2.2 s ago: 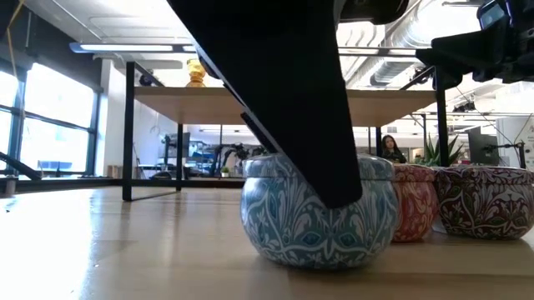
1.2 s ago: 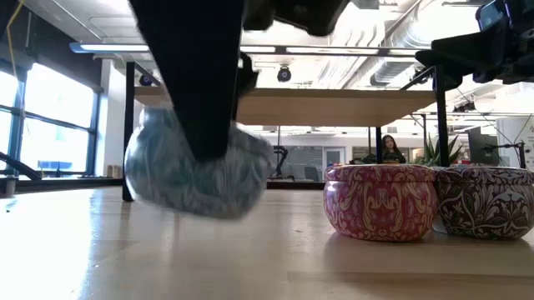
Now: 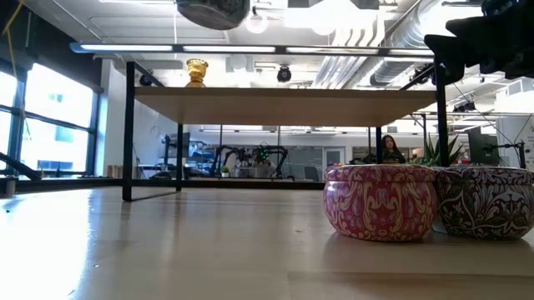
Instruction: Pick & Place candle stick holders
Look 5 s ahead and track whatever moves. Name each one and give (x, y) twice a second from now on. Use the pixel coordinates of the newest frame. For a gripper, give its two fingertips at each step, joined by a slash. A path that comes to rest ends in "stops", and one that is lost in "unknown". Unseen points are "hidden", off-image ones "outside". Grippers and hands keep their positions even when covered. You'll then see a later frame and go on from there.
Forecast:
blue patterned candle tin: (214, 4) (237, 7) (246, 22) (239, 29) (219, 38) (182, 44) (184, 58) (187, 71) (186, 73) (185, 78) (185, 78)
robot's left gripper: (221, 1)/outside (249, 11)/outside (250, 27)/(255, 9) (245, 36)/(248, 17) (222, 43)/(225, 22) (190, 52)/(190, 34) (196, 71)/(195, 57) (196, 75)/(195, 62) (198, 76)/(197, 64) (199, 76)/(199, 67) (206, 71)/(207, 60)
robot's right gripper: (444, 26)/(424, 39) (442, 28)/(423, 40) (434, 33)/(418, 46) (431, 39)/(416, 51) stops

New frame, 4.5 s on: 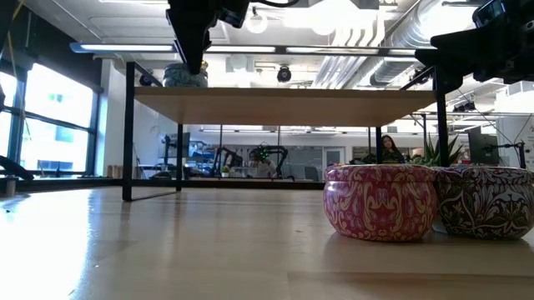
robot's left gripper: (199, 76)/(199, 67) (206, 71)/(207, 60) (227, 45)/(233, 26) (243, 13)/outside outside outside (256, 14)/outside (275, 1)/outside (289, 20)/(297, 4) (296, 15)/outside (297, 14)/outside
robot's right gripper: (428, 43)/(414, 54) (429, 42)/(415, 54) (434, 32)/(418, 43) outside outside outside outside outside outside outside outside

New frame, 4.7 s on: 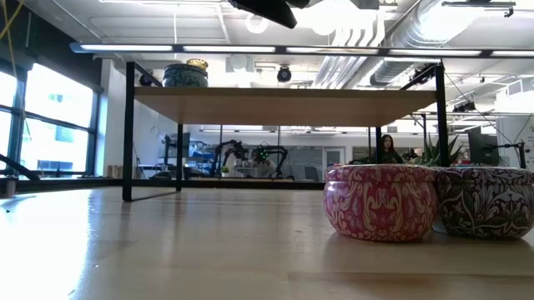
robot's left gripper: (297, 14)/outside (297, 14)/outside (296, 15)/outside (296, 15)/outside (296, 15)/outside (298, 13)/outside (299, 12)/outside (302, 8)/outside (303, 7)/outside (306, 4)/outside (306, 4)/outside
robot's right gripper: outside outside outside outside outside outside outside outside outside/(499, 17) outside outside

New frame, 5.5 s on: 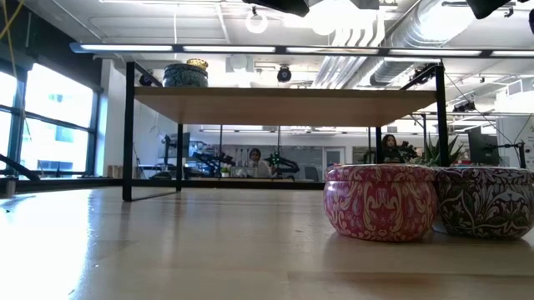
robot's left gripper: (308, 2)/outside (313, 8)/outside (311, 14)/outside (311, 14)/outside (313, 12)/outside (316, 7)/outside stops

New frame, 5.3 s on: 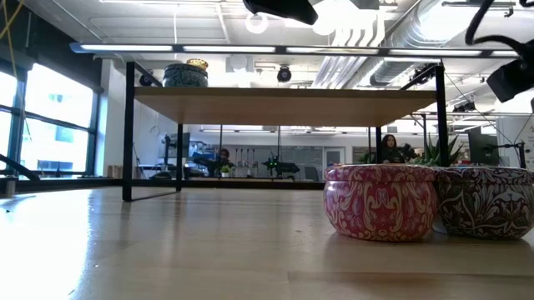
robot's left gripper: (316, 8)/outside (316, 8)/outside (316, 8)/outside (316, 8)/outside (315, 8)/outside (316, 7)/outside outside outside outside outside (528, 5)/outside
robot's right gripper: outside outside outside outside outside outside outside/(527, 31) outside/(523, 34) stops

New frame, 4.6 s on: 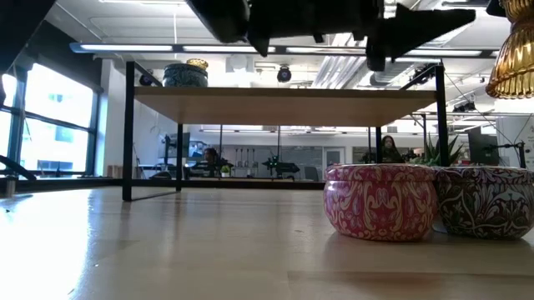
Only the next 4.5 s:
robot's left gripper: outside outside outside (502, 24)/outside (522, 8)/outside outside outside outside outside outside
robot's right gripper: outside/(520, 33) outside/(524, 32) outside/(523, 32) outside/(520, 27) outside/(515, 26) outside/(505, 26) outside/(502, 24) outside/(503, 21) outside/(502, 22) outside/(499, 14)

